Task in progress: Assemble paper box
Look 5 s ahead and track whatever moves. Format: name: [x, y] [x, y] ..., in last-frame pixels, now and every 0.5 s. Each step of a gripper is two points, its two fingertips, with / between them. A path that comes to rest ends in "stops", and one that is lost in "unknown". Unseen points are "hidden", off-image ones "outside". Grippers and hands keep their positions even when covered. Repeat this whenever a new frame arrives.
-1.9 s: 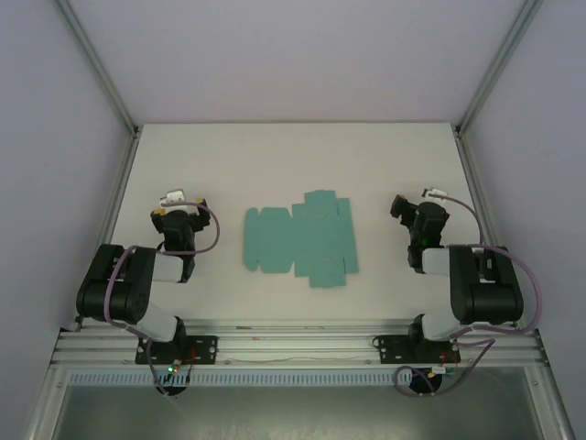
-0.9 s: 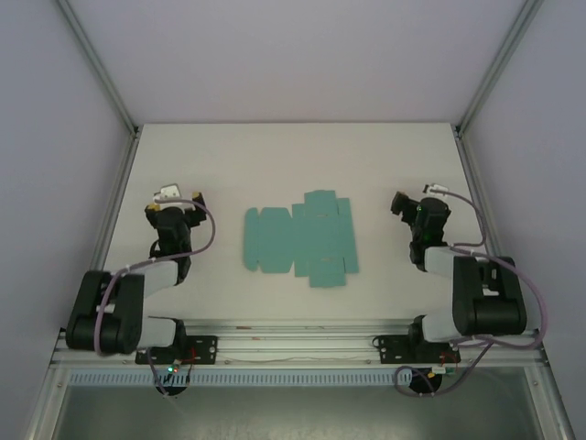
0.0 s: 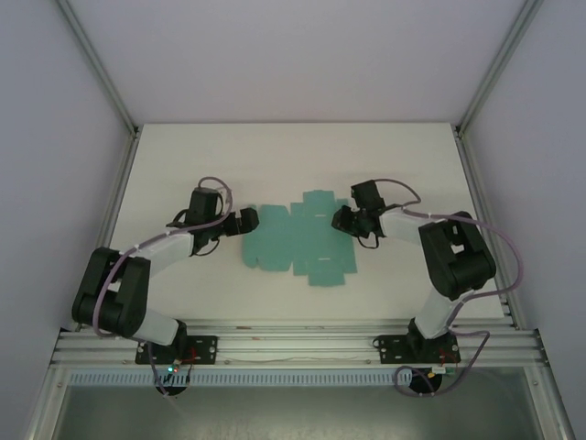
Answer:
teal paper box: [302, 237] [302, 233] [300, 196] [303, 179] [303, 179] [300, 216] [300, 241] stops
robot's left gripper: [230, 220]/[256, 217] [258, 225]/[267, 223] [263, 192]/[263, 192] [258, 172]/[258, 172] [255, 175]/[256, 175] [207, 203]/[236, 195] [233, 200]/[259, 195] [280, 179]/[295, 175] [283, 192]/[296, 188] [292, 198]/[294, 197] [277, 200]/[298, 192]
robot's right gripper: [330, 223]/[337, 224] [327, 219]/[335, 220] [336, 198]/[360, 200] [351, 197]/[362, 192] [355, 195]/[355, 195] [342, 218]/[342, 217] [327, 213]/[327, 212] [321, 203]/[321, 202] [319, 200]/[319, 200] [319, 209]/[319, 209] [317, 208]/[317, 208]

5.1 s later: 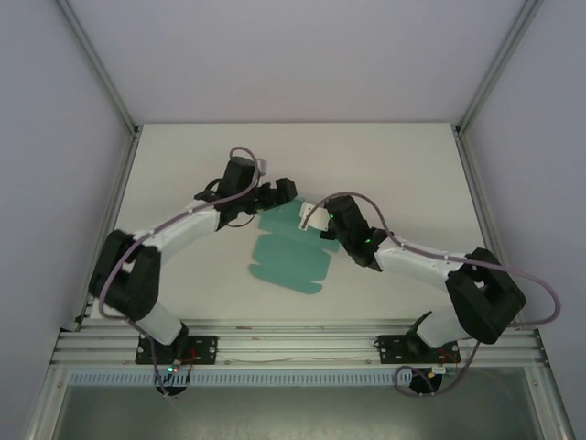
teal paper box: [298, 240] [301, 222] [303, 226] [297, 226] [291, 231] [292, 233] [296, 233] [301, 227] [305, 220] stops
robot's left gripper: [270, 197]/[295, 190] [221, 217]/[248, 210] [242, 202]/[264, 201] [263, 204]/[278, 207] [255, 197]/[271, 200] [268, 208]/[276, 210] [278, 208]/[280, 208] [251, 196]/[275, 201] [218, 193]/[246, 189] [216, 187]/[244, 181] [229, 188]/[253, 185]
robot's right gripper: [318, 206]/[318, 206] [328, 200]/[328, 200] [333, 199]/[333, 199] [330, 199]/[330, 199] [323, 205]/[323, 205] [322, 207]/[322, 207] [326, 203]/[326, 202] [325, 196]/[325, 196] [316, 185]/[316, 185] [313, 194]/[313, 194] [312, 194]/[312, 194]

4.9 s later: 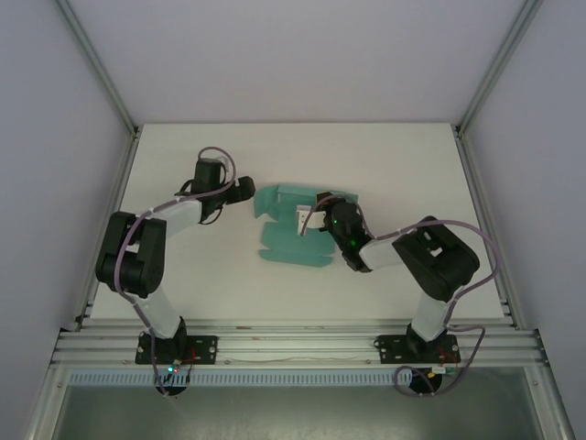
teal paper box: [303, 222] [306, 224] [309, 225] [309, 226] [305, 228] [301, 228] [299, 230] [299, 236] [299, 238] [299, 241] [304, 230]
robot's left gripper: [226, 188]/[251, 184] [262, 199]/[278, 201] [270, 200]/[285, 205] [265, 213]/[280, 220] [265, 206]/[281, 214] [277, 197]/[284, 201] [278, 198]/[279, 199] [289, 205]/[291, 206] [292, 208]/[293, 209] [285, 212]/[290, 216] [292, 203]/[293, 204]
robot's right gripper: [313, 194]/[313, 194] [314, 195]/[314, 195] [317, 196]/[317, 196] [316, 198]/[316, 198] [311, 201]/[311, 201] [308, 202]/[308, 202] [310, 214]/[311, 197] [315, 182]/[337, 158] [299, 212]/[311, 199] [297, 216]/[307, 205] [298, 210]/[309, 201]

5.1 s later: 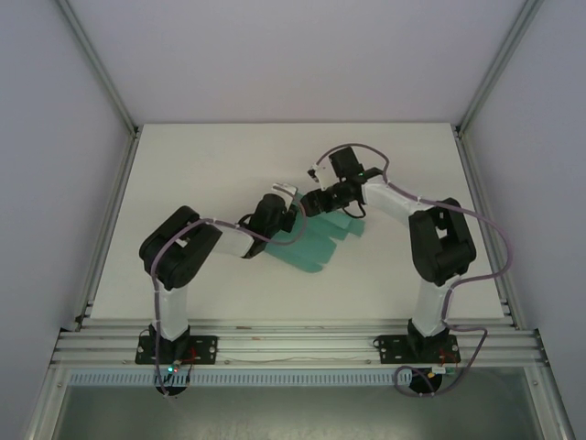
teal paper box: [306, 227] [301, 226] [290, 217] [289, 215] [288, 212] [288, 211] [289, 210] stops
robot's left gripper: [289, 201]/[290, 201] [280, 199]/[282, 200] [273, 194]/[274, 194] [277, 194]/[279, 194] [270, 185]/[271, 185] [257, 196]/[258, 196] [261, 198]/[262, 198] [264, 196]/[265, 196] [266, 189]/[267, 189] stops
robot's right gripper: [298, 211]/[309, 203] [309, 204]/[329, 189] [332, 206]/[347, 186] [324, 199]/[324, 198] [320, 194]/[320, 193] [321, 192]/[349, 172] [313, 187]/[339, 166] [300, 189]/[326, 172] [323, 193]/[356, 182] [336, 209]/[367, 198] [321, 197]/[350, 182]

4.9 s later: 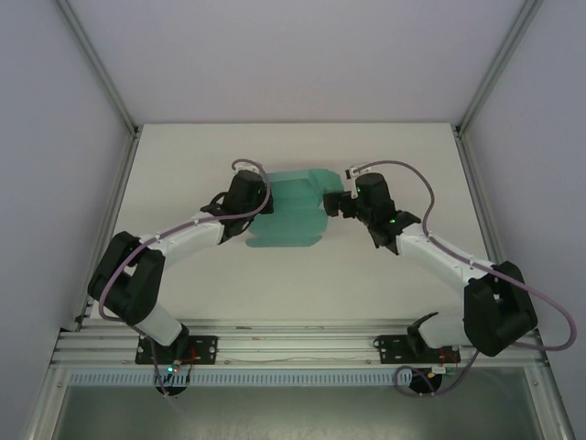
robot's right gripper: [325, 198]/[355, 184] [307, 197]/[336, 183] [342, 190]/[375, 177] [341, 194]/[353, 184] [316, 205]/[322, 196] [302, 192]/[311, 184] [315, 171]/[316, 170] [316, 172]/[318, 171] [306, 187]/[337, 170] [339, 196]/[363, 179] [319, 193]/[332, 179]

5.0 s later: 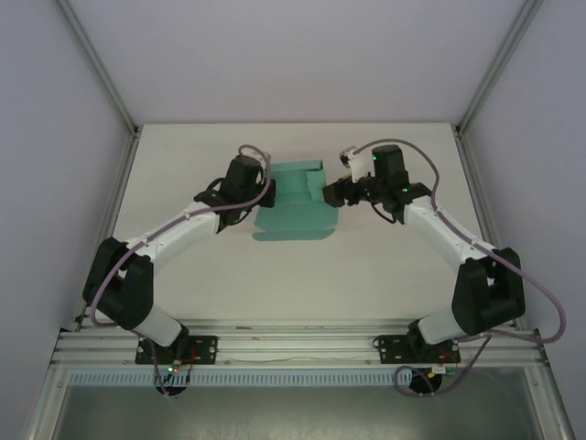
teal paper box: [294, 201] [298, 199] [303, 195] [307, 190] [306, 192] [304, 200] [289, 238] [287, 251] [288, 239] [288, 238] [293, 243]
robot's left gripper: [272, 184]/[274, 184] [272, 186]/[274, 186] [277, 186]/[278, 186] [279, 181]/[281, 181] [279, 183]/[281, 183] [276, 185]/[278, 185] [279, 214]/[280, 215] [284, 234]/[284, 236] [284, 223]/[284, 225] [285, 217]/[289, 228] [293, 192]/[305, 223]
robot's right gripper: [319, 193]/[332, 179] [311, 182]/[319, 177] [319, 169]/[321, 168] [326, 161]/[327, 160] [320, 166]/[328, 163] [313, 172]/[342, 159] [353, 192]/[386, 186] [356, 208]/[388, 202] [360, 209]/[393, 205] [367, 208]/[400, 205] [376, 207]/[410, 204]

